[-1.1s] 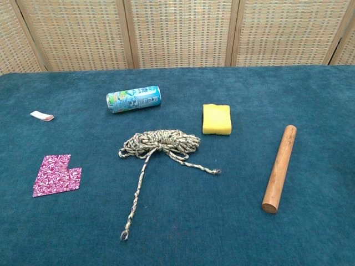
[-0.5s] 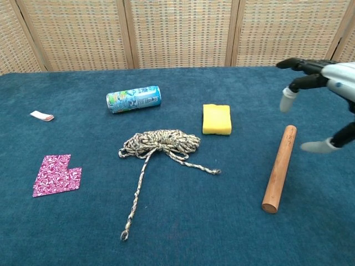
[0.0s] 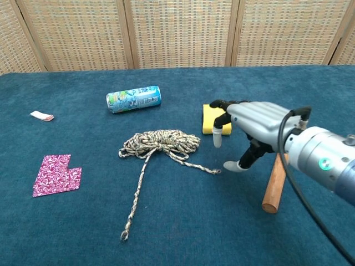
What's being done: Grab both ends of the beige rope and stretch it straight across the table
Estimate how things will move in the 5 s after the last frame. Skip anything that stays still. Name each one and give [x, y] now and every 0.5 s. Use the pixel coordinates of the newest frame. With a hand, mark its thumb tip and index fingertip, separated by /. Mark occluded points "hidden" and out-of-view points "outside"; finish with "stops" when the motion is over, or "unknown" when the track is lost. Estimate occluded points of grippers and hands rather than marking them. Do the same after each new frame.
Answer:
left robot hand: outside outside outside outside outside outside outside [0, 136]/[6, 97] [50, 178]/[78, 141] [92, 217]/[129, 189] [107, 229]/[133, 214]
right robot hand: [224, 165]/[217, 146] [209, 172]/[204, 159] [208, 174]/[204, 164] [208, 174]/[205, 165] [208, 173]/[206, 167] [207, 170]/[206, 167] [204, 165]/[202, 163] [201, 158]/[199, 158] [202, 156]/[200, 156] stops

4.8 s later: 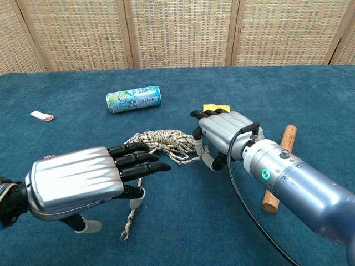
left robot hand: [100, 227]/[133, 208] [116, 233]/[135, 223] [122, 231]/[133, 227] [124, 233]/[133, 230] [124, 234]/[131, 232] [121, 230]/[126, 228] [96, 202]/[101, 199] [42, 167]/[47, 164] [12, 156]/[14, 154] [0, 154]/[8, 146] outside
right robot hand: [203, 155]/[201, 155] [204, 156]/[202, 155] [206, 156]/[204, 155] [207, 157]/[205, 156] [208, 157]/[206, 157] [210, 156]/[207, 155] [215, 148]/[212, 147] [235, 138]/[232, 137] [267, 132]/[264, 130] [282, 134]/[278, 128] [308, 122]/[296, 71]

